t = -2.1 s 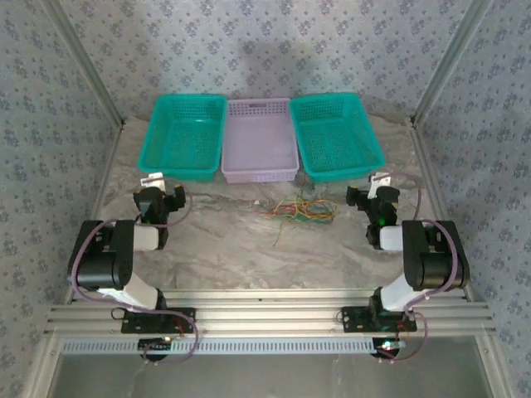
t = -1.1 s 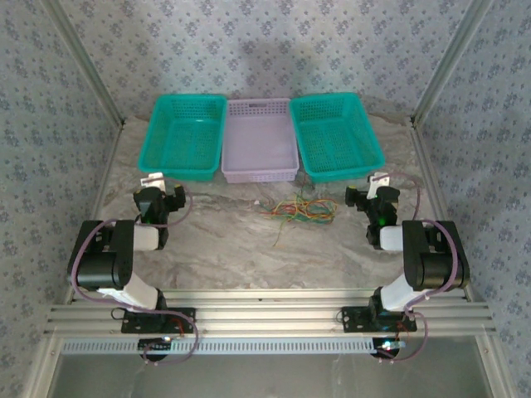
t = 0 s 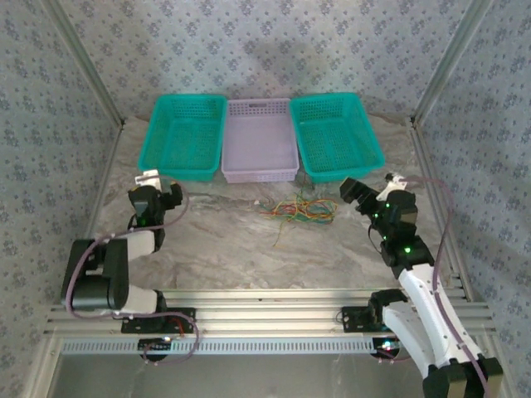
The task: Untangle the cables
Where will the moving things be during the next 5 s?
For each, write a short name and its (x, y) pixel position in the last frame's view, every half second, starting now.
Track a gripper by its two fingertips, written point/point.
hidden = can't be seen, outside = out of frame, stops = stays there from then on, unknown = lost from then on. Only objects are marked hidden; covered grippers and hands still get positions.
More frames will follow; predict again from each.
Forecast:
tangle of multicolored cables: (301, 211) (301, 211) (301, 211) (301, 211) (301, 211) (301, 211) (301, 211) (301, 211) (296, 213) (287, 220) (282, 222)
robot's left gripper: (143, 188)/(171, 183) (126, 194)/(152, 177) (158, 203)/(177, 185) (195, 217)/(220, 208) (234, 215)/(262, 216) (257, 204)/(283, 209) (268, 201)/(285, 204) (274, 203)/(279, 204) (272, 210)/(272, 210) (263, 224)/(263, 224) (262, 221)/(262, 221)
robot's right gripper: (347, 180)/(370, 191) (320, 206)/(348, 212) (311, 215)/(338, 220) (310, 208)/(333, 213) (313, 202)/(334, 207) (313, 202)/(334, 206) (311, 202)/(332, 206) (311, 203)/(332, 207) (311, 205)/(332, 209) (306, 209)/(322, 212) (292, 217)/(306, 217)

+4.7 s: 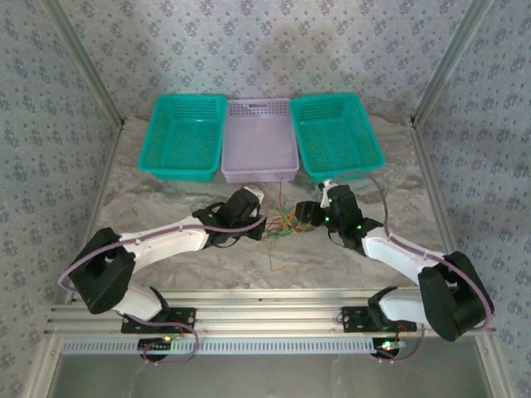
tangle of multicolored cables: (284, 222) (281, 222) (280, 221) (280, 223) (261, 222) (260, 223) (261, 226) (271, 220) (278, 218) stops
robot's left gripper: (263, 223)/(263, 223) (262, 221)/(262, 221) (263, 224)/(263, 224) (255, 223)/(255, 223) (233, 212)/(233, 212) (239, 212)/(239, 212) (242, 210)/(242, 210) (235, 204)/(235, 204) (219, 201)/(219, 201) (226, 200)/(226, 200) (234, 194)/(234, 194)
robot's right gripper: (298, 208)/(312, 209) (293, 219)/(308, 218) (296, 213)/(308, 213) (307, 214)/(310, 214) (315, 217)/(315, 217) (267, 223)/(282, 216) (263, 221)/(277, 216) (291, 211)/(292, 211) (309, 209)/(309, 209) (285, 203)/(302, 200) (267, 218)/(280, 212)

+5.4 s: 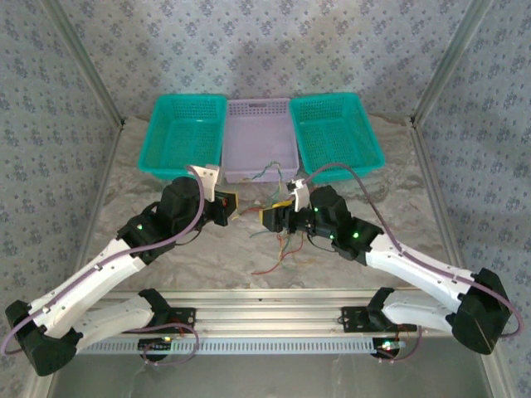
robot's left gripper: (236, 196)/(236, 196) (237, 195)/(237, 195) (237, 196)/(237, 196) (238, 197)/(238, 197) (238, 197)/(238, 197) (238, 200)/(238, 200) (232, 201)/(232, 201) (214, 204)/(214, 204) (210, 207)/(211, 207) (220, 207)/(237, 210) (230, 219)/(245, 222)
robot's right gripper: (261, 213)/(273, 208) (258, 213)/(271, 211) (264, 204)/(276, 202) (257, 205)/(270, 205) (259, 208)/(272, 209) (261, 206)/(272, 208) (276, 201)/(277, 202) (325, 205)/(326, 205) (328, 202)/(328, 202) (310, 205)/(310, 205) (305, 205)/(305, 205)

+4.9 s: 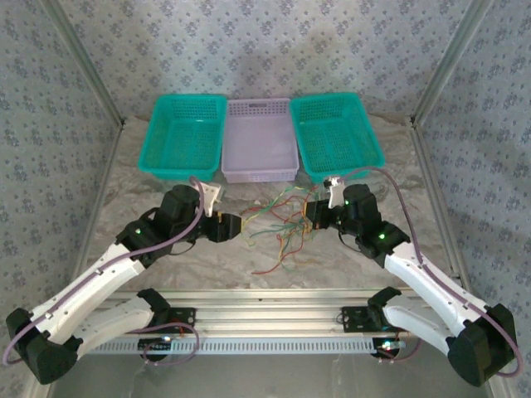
robot's left gripper: (228, 218)/(242, 222) (232, 221)/(248, 226) (229, 211)/(242, 214) (231, 208)/(239, 209) (231, 216)/(241, 217) (231, 227)/(240, 229) (236, 232)/(239, 233) (229, 224)/(229, 224) (232, 234)/(232, 234) (238, 240)/(238, 240) (242, 244)/(242, 244)
robot's right gripper: (305, 205)/(305, 205) (305, 206)/(305, 206) (301, 207)/(302, 207) (298, 208)/(299, 208) (301, 207)/(301, 207) (298, 206)/(298, 206) (294, 205)/(295, 205) (302, 199)/(315, 200) (298, 202)/(312, 202) (266, 219)/(277, 215) (240, 227)/(251, 217)

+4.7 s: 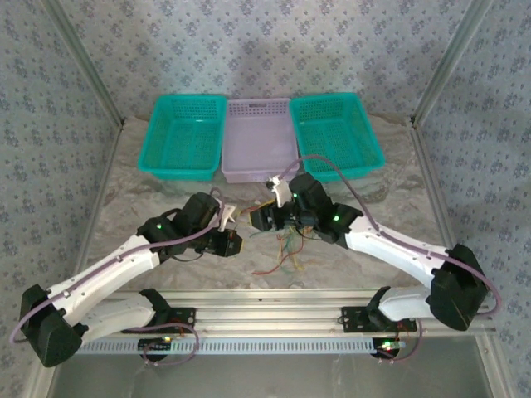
robot's left gripper: (241, 245)/(241, 245) (242, 243)/(243, 243) (243, 243)/(243, 243) (245, 241)/(245, 241) (245, 240)/(246, 240) (245, 230)/(245, 230) (216, 231)/(217, 231) (218, 230)/(218, 230) (229, 219)/(229, 219) (231, 207)/(231, 207) (243, 210)/(243, 210)
robot's right gripper: (249, 216)/(260, 210) (245, 229)/(255, 220) (247, 221)/(255, 214) (249, 219)/(254, 214) (262, 204)/(262, 204) (306, 177)/(306, 177) (358, 173)/(358, 173) (298, 184)/(309, 185) (266, 196)/(279, 199) (285, 193)/(301, 198) (275, 188)/(286, 197)

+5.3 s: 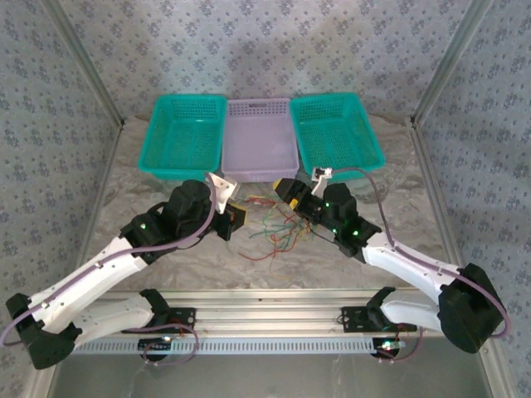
robot's left gripper: (246, 212)/(246, 212) (250, 215)/(250, 215) (250, 217)/(250, 217) (219, 224)/(219, 225) (221, 230)/(222, 230) (239, 223)/(239, 223) (246, 224)/(246, 224) (248, 225)/(248, 225) (248, 226)/(248, 226) (238, 230)/(238, 230) (232, 235)/(232, 236)
robot's right gripper: (275, 184)/(284, 193) (284, 184)/(284, 185) (311, 174)/(312, 175) (371, 175)/(371, 175) (317, 171)/(326, 176) (268, 212)/(276, 207) (258, 213)/(266, 207) (255, 209)/(260, 206) (255, 205)/(255, 205) (309, 178)/(309, 178) (333, 174)/(333, 174)

